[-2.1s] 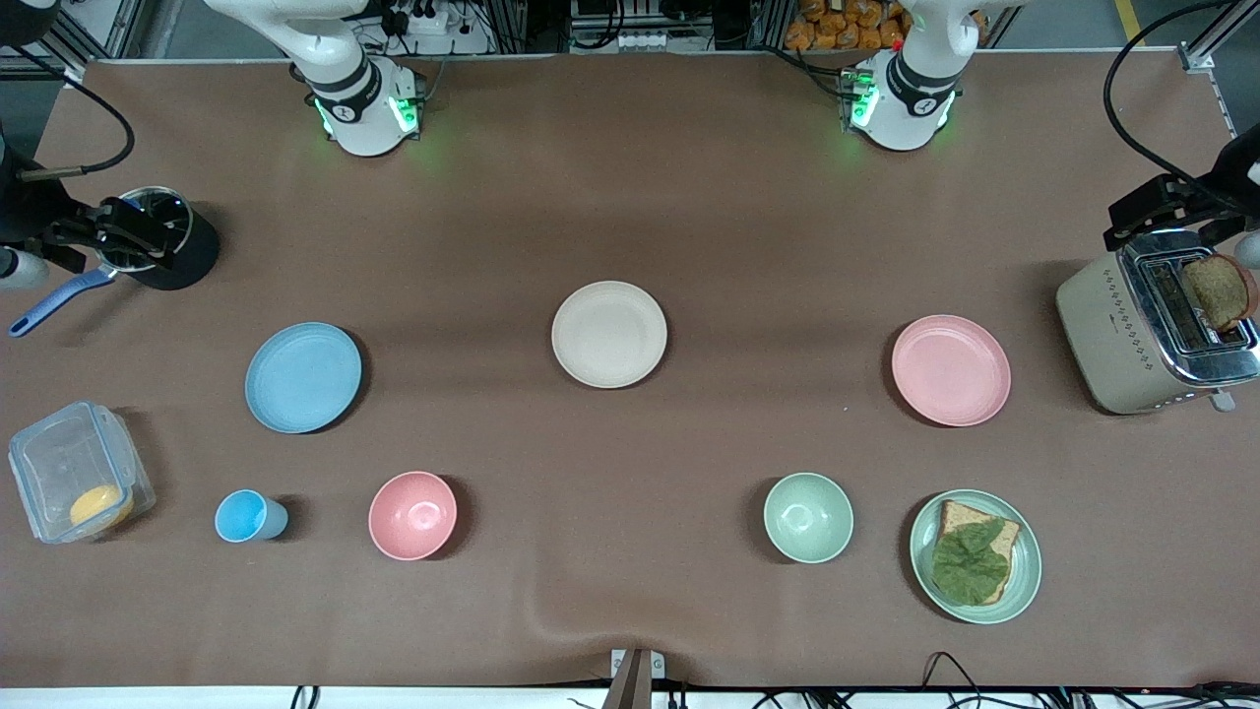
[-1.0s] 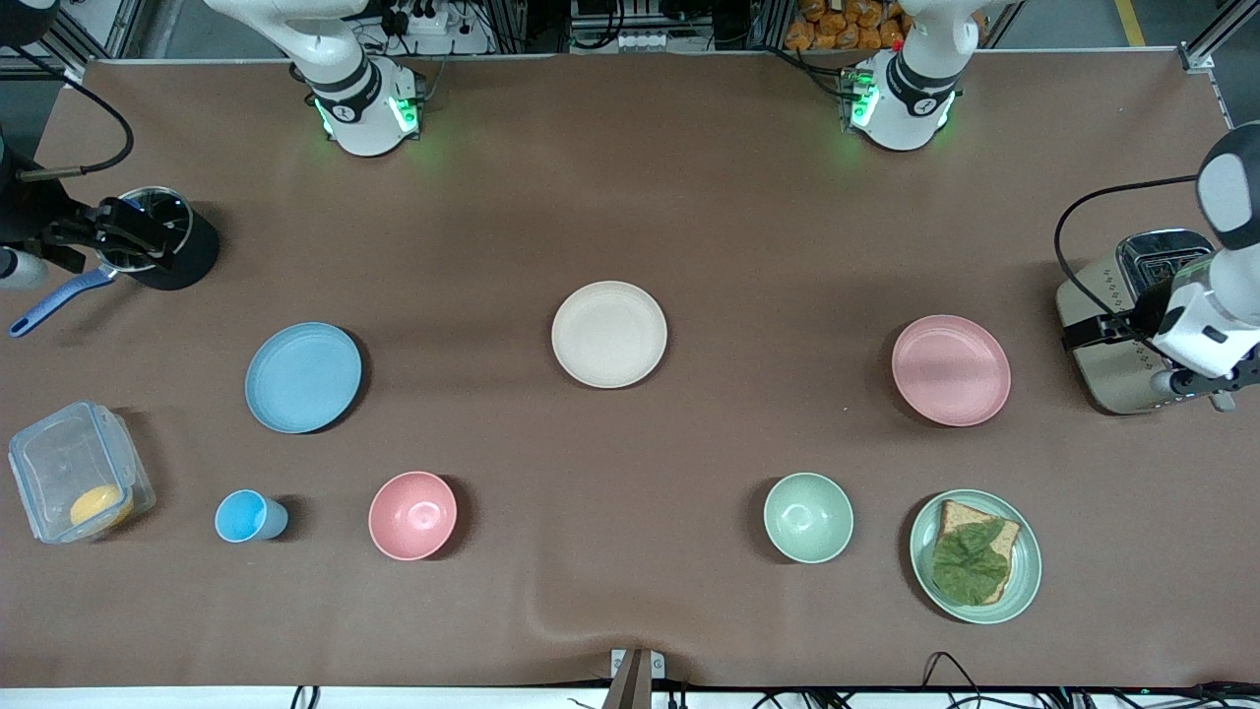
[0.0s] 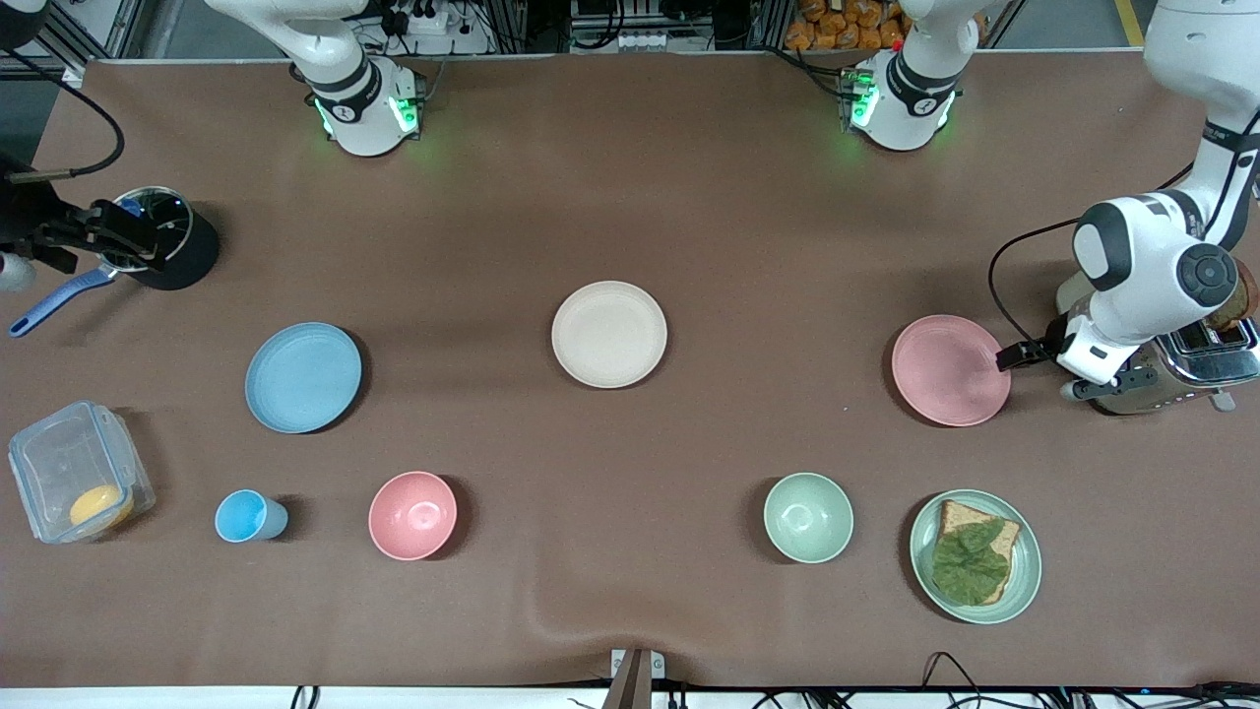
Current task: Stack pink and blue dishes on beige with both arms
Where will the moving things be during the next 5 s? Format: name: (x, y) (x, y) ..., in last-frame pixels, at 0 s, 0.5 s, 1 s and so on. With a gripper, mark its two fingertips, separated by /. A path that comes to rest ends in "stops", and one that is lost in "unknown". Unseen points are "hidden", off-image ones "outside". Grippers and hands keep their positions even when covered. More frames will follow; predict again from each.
pink plate: (951, 370) (952, 374) (954, 377) (954, 380) (897, 375) (768, 341) (671, 306) (636, 310) (618, 319) (610, 329) (610, 331)
blue plate: (303, 378) (303, 378) (303, 378) (303, 378) (303, 378) (303, 378) (303, 378) (303, 378) (304, 378) (308, 376) (324, 364)
robot's left gripper: (1004, 367)/(1052, 357) (995, 373)/(1041, 364) (996, 372)/(1025, 367) (1006, 374)/(1009, 374) (973, 367)/(976, 367) (819, 326)/(821, 326) (718, 289)/(720, 288) (686, 298)/(688, 298) (667, 306)/(669, 306) (662, 315)/(664, 315) (651, 323)/(671, 319)
robot's right gripper: (79, 266)/(159, 264) (60, 272)/(140, 274) (104, 298)/(176, 299) (122, 336)/(185, 338) (182, 355)/(233, 358) (216, 369)/(262, 373) (222, 380)/(266, 385) (239, 371)/(274, 375) (257, 369)/(260, 370) (250, 368)/(253, 368) (257, 350)/(260, 350)

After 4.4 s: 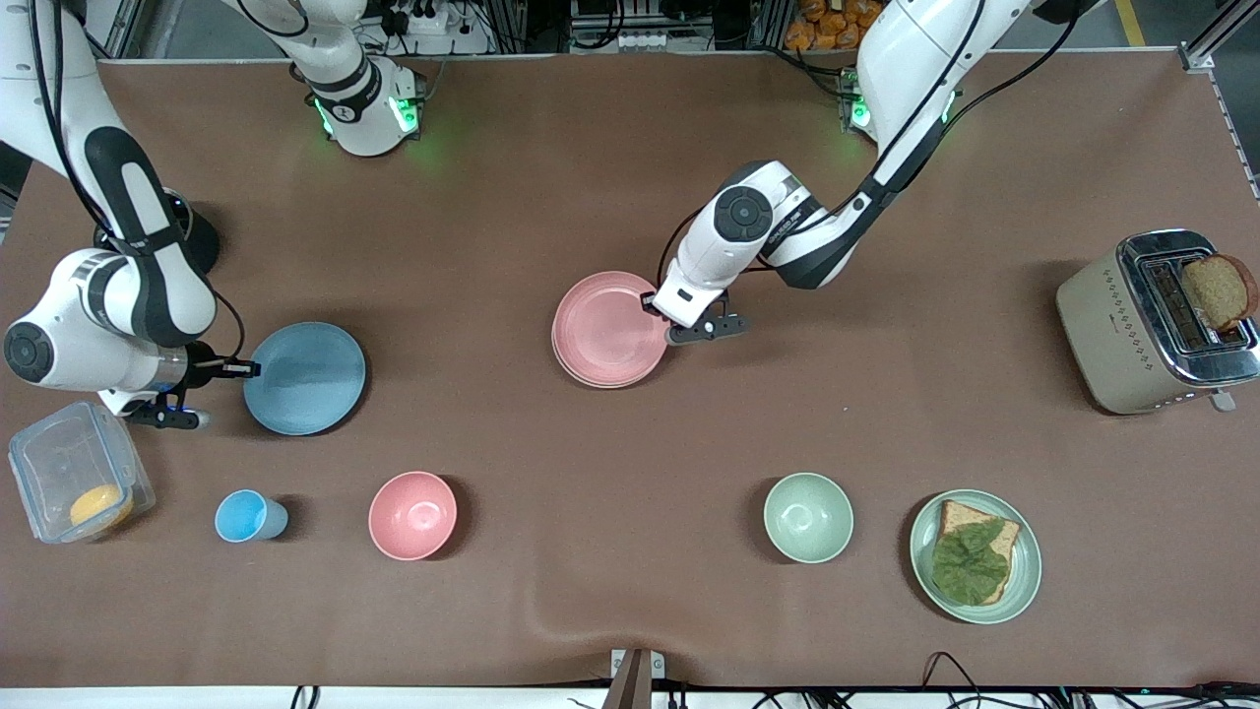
blue plate: (305, 378) (321, 366) (396, 361) (522, 362) (565, 343) (590, 330) (600, 330) stops
robot's left gripper: (663, 315)/(665, 315) (654, 318)/(666, 315) (723, 356)/(774, 335) (912, 360)/(966, 321) (1066, 323)/(1138, 299) (1127, 263)/(1206, 245) (1095, 250)/(1176, 236) (1091, 250)/(1172, 237) (1090, 248)/(1170, 233) (1095, 249)/(1175, 232) (1100, 260)/(1180, 244)
robot's right gripper: (252, 369)/(255, 369) (249, 353)/(252, 353) (327, 348)/(329, 349) (468, 350)/(470, 350) (515, 330)/(518, 330) (540, 317)/(542, 317) (556, 310)/(558, 310) (508, 315)/(540, 318) (320, 336)/(375, 333) (200, 301)/(260, 294) (93, 261)/(168, 244)

